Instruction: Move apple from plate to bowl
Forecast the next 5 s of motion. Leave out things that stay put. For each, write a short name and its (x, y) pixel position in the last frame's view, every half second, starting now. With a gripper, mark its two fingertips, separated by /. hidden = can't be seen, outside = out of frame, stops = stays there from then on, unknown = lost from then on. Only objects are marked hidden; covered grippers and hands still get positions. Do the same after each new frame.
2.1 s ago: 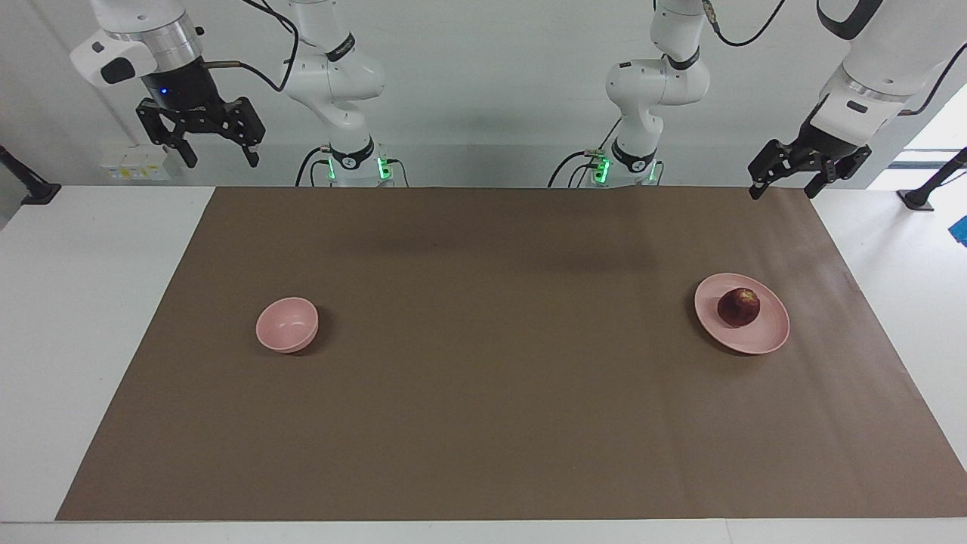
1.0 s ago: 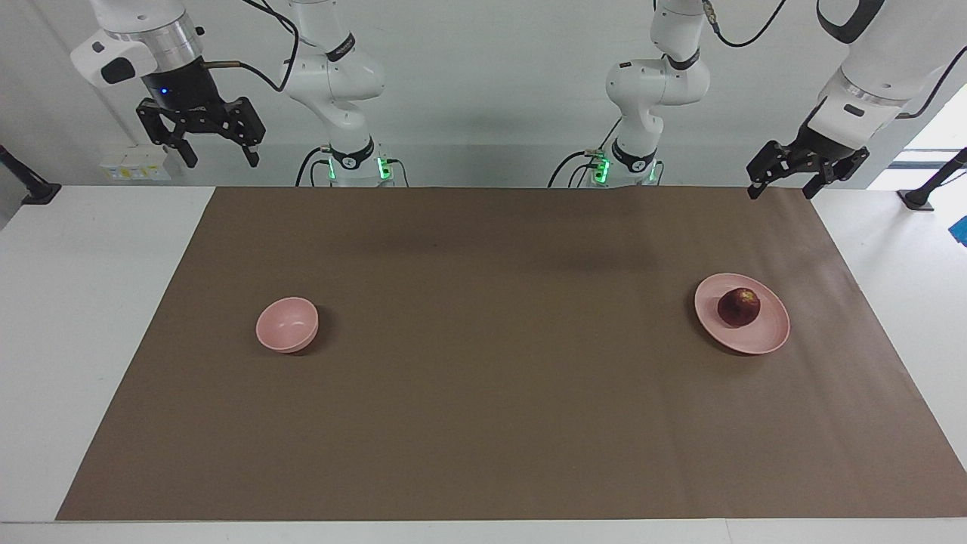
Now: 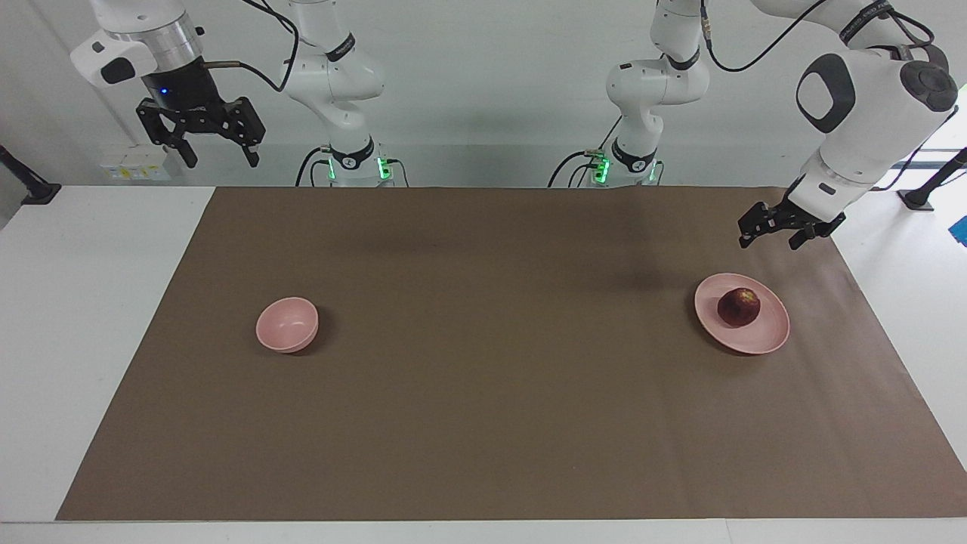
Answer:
dark red apple: (739, 307) (739, 307) (740, 307) (742, 307) (743, 308) (747, 303) (734, 292) (705, 279) (666, 254) (594, 220) (534, 207)
robot's left gripper: (745, 244)/(792, 245) (743, 266)/(788, 268) (735, 301)/(776, 303) (727, 308)/(767, 309) (726, 312)/(758, 313) (731, 308)/(764, 310) (718, 295)/(748, 296) (695, 286)/(716, 283) (654, 258)/(673, 254) (580, 222)/(601, 218) (520, 207)/(541, 202)
robot's right gripper: (196, 163)/(253, 163) (195, 163)/(253, 163) (193, 162)/(250, 162) (192, 160)/(249, 161) (192, 160)/(249, 161) (201, 159)/(257, 159) (263, 166)/(312, 154) (342, 200)/(383, 179) (386, 211)/(418, 186) (423, 218)/(448, 194) (430, 219)/(453, 196)

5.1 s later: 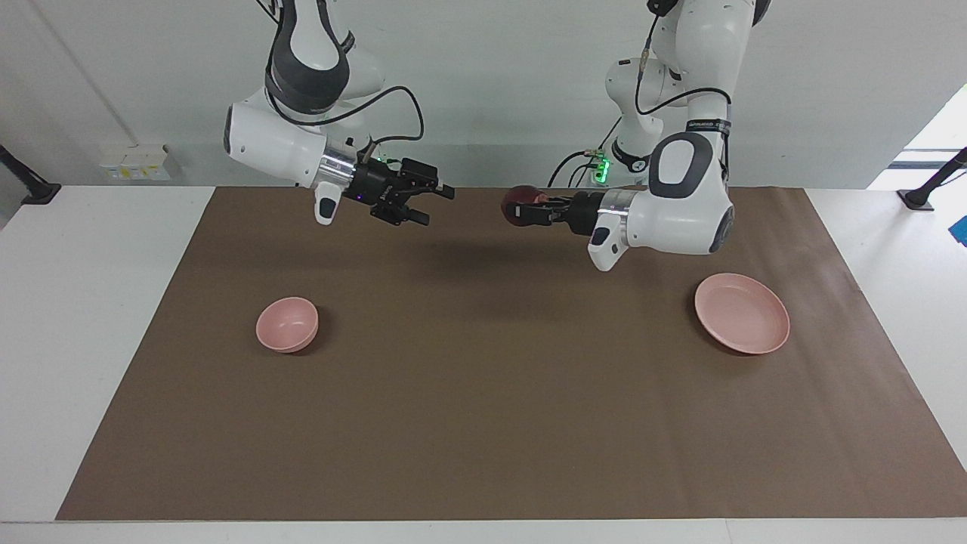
dark red apple: (523, 206) (487, 205) (457, 203) (434, 197) (431, 196) (431, 195) (420, 201) (386, 226) (332, 263) (297, 295) (283, 318)
robot's left gripper: (508, 209)/(528, 204) (469, 213)/(483, 202) (442, 210)/(454, 196) (423, 202)/(435, 187) (419, 199)/(431, 184) (418, 198)/(432, 182) (431, 209)/(446, 190) (482, 238)/(501, 218) (543, 254)/(569, 237) (593, 265)/(625, 251) (628, 256)/(667, 250)
robot's right gripper: (429, 220)/(453, 196) (431, 220)/(453, 195) (428, 213)/(446, 187) (427, 208)/(444, 181) (427, 208)/(444, 182) (428, 208)/(444, 183) (423, 211)/(440, 187) (370, 240)/(396, 218) (316, 279)/(352, 262) (266, 314)/(307, 298) (261, 331)/(299, 314)

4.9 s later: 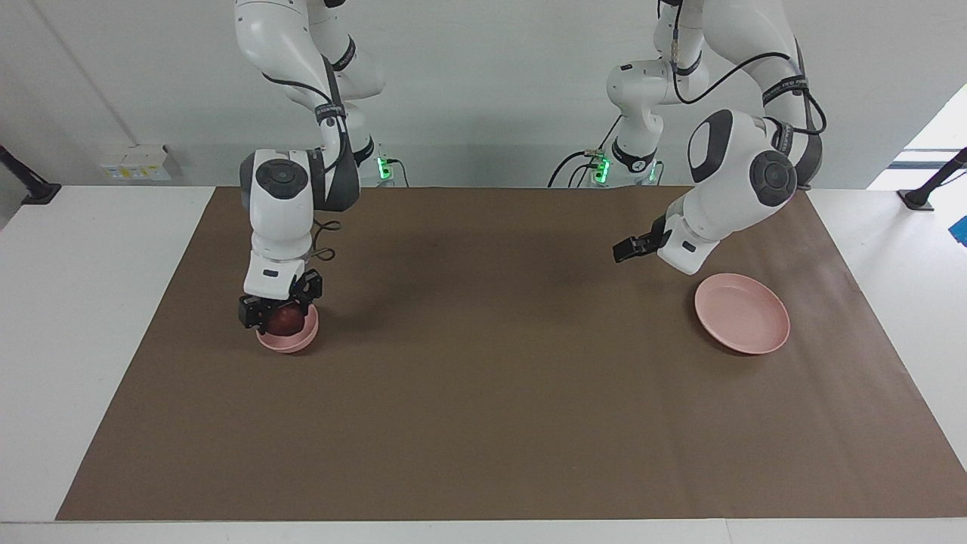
robot's left gripper: (619, 259)/(656, 251) (652, 249)/(694, 247) (690, 237)/(734, 235) (704, 221)/(750, 219) (703, 217)/(749, 215) (737, 211)/(785, 211) (743, 208)/(795, 208) (746, 205)/(798, 207) (742, 191)/(794, 192) stops
robot's right gripper: (262, 330)/(301, 313) (260, 332)/(299, 315) (266, 333)/(303, 316) (265, 331)/(302, 315) (264, 331)/(301, 315) (262, 331)/(301, 314) (260, 330)/(302, 314) (262, 326)/(306, 312) (261, 304)/(310, 294) (234, 235)/(288, 231) (199, 170)/(259, 168)

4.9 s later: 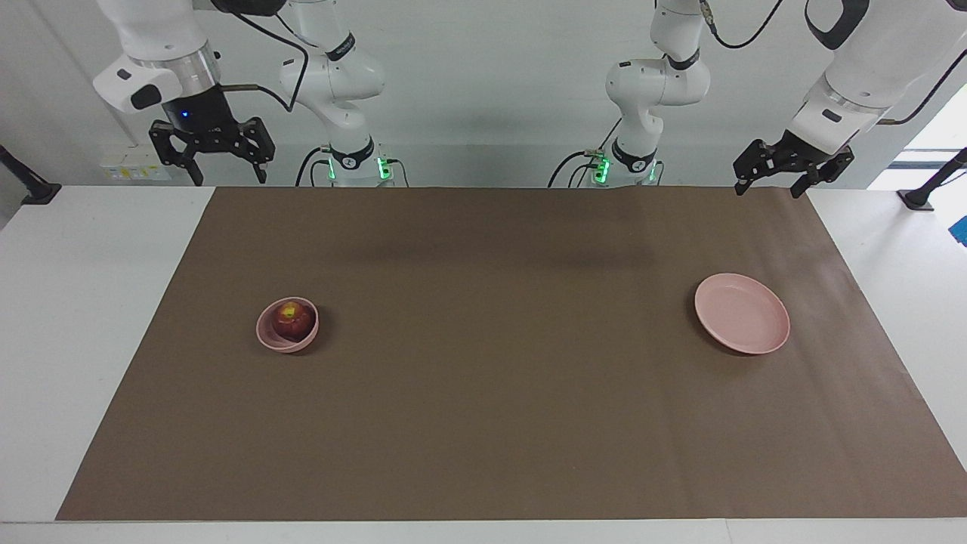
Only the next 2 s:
robot's right gripper: (203, 181)/(261, 179) (199, 170)/(258, 167) (202, 166)/(260, 163) stops

